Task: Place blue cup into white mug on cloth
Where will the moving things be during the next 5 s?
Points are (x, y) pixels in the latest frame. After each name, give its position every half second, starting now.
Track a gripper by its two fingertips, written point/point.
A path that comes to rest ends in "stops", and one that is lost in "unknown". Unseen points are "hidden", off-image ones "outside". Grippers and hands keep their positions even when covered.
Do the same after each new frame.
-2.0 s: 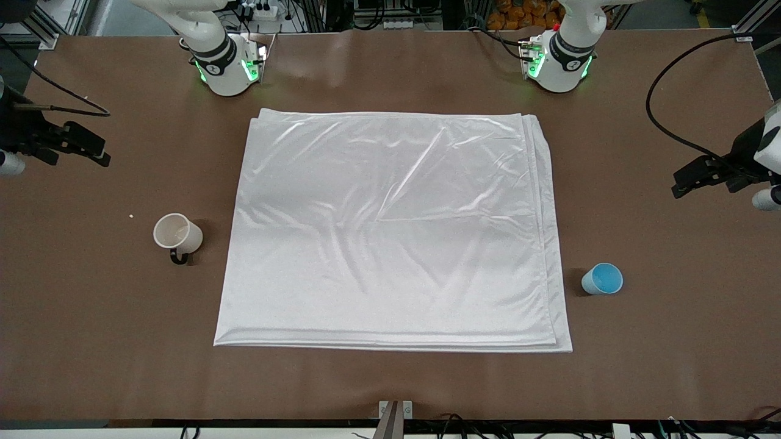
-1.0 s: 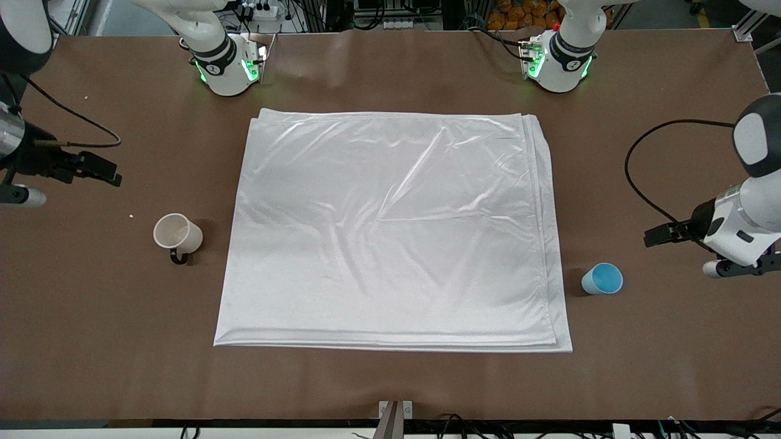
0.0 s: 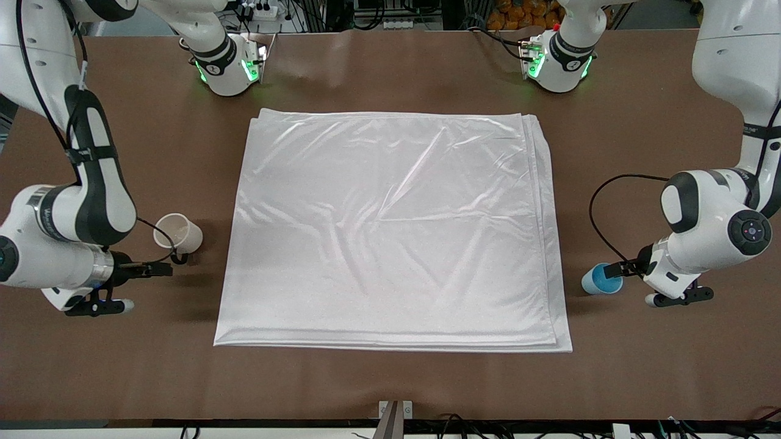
white mug: (178, 235) (178, 235) (178, 235) (174, 231) (169, 228) (171, 226) (179, 227) (203, 230) (260, 235) (318, 239) (376, 246)
blue cup: (602, 279) (602, 279) (602, 279) (602, 280) (602, 280) (602, 282) (602, 283) (593, 279) (585, 275) (576, 270) (559, 260)
robot's left gripper: (608, 275)/(641, 270) (606, 278)/(638, 272) (603, 280)/(626, 276) (611, 279)/(613, 279) (611, 280)/(612, 280) (612, 282)/(613, 282) (613, 285)/(614, 285) (604, 282)/(606, 282) (592, 276)/(593, 276) (585, 273)/(586, 273) (574, 265)/(576, 265)
robot's right gripper: (135, 274)/(169, 272) (158, 274)/(189, 272) (158, 253)/(185, 252) (164, 245)/(170, 245) (158, 236)/(163, 236) (160, 241)/(165, 241) (168, 242)/(173, 242) (191, 246)/(196, 247) (241, 249)/(246, 252) (303, 250)/(307, 254) (358, 256)/(361, 261)

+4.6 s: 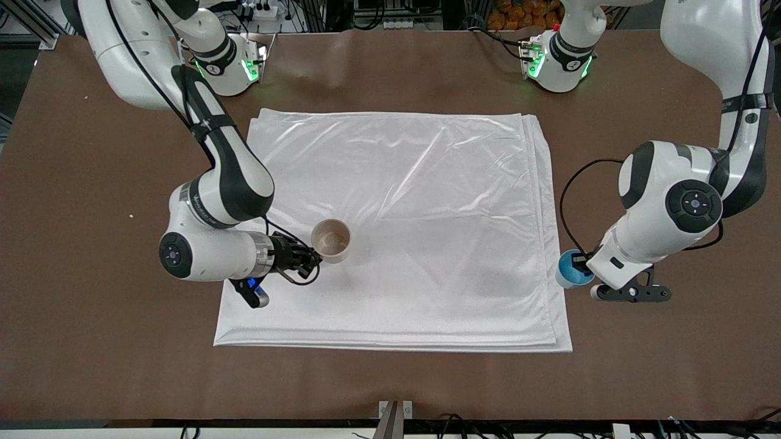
white mug: (330, 240) (388, 248) (397, 250) (394, 254) stops
blue cup: (575, 270) (555, 257) (537, 249) (492, 233) (451, 223) (418, 221) (396, 228) (393, 239) (392, 247) (393, 251) (394, 256)
robot's left gripper: (586, 272)/(588, 272) (567, 262)/(569, 262) (549, 252)/(551, 252) (501, 234)/(503, 234) (468, 220)/(469, 220) (432, 219)/(433, 218) (409, 225)/(411, 225) (406, 238)/(407, 237) (405, 242)/(407, 242) (404, 245)/(405, 245) (392, 255)/(419, 249)
robot's right gripper: (313, 252)/(317, 256) (368, 255)/(371, 260) (377, 256)/(380, 261) (375, 251)/(383, 267) (320, 248)/(342, 272) (222, 256)/(250, 268) (211, 248)/(241, 257) (187, 194)/(222, 201) (176, 165)/(214, 171) (152, 149)/(194, 154) (125, 152)/(170, 152)

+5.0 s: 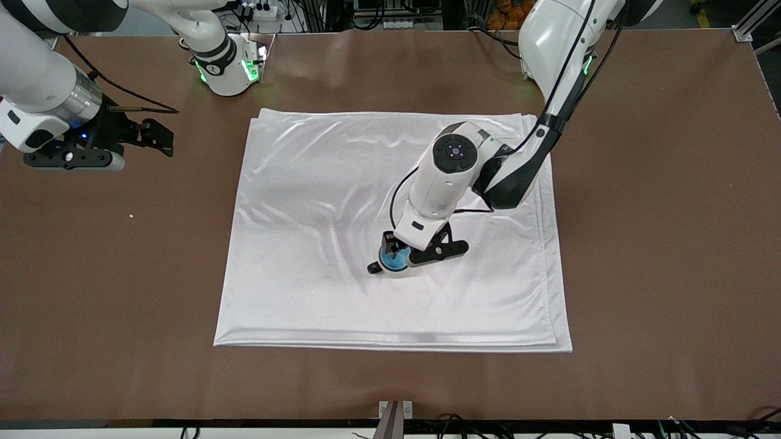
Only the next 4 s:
robot's left gripper: (392, 255)/(419, 249) (423, 241)/(461, 230) (525, 207)/(572, 200) (607, 186)/(659, 184) (642, 180)/(693, 178) (648, 174)/(700, 172) (650, 173)/(703, 171) (656, 169)/(709, 167) (655, 168)/(709, 166)
robot's right gripper: (125, 152)/(170, 152) (108, 146)/(156, 145) (100, 142)/(149, 142) (105, 150)/(153, 149) (101, 154)/(150, 153) (105, 160)/(154, 158) (100, 163)/(149, 161) (65, 162)/(113, 165) (63, 162)/(111, 164)

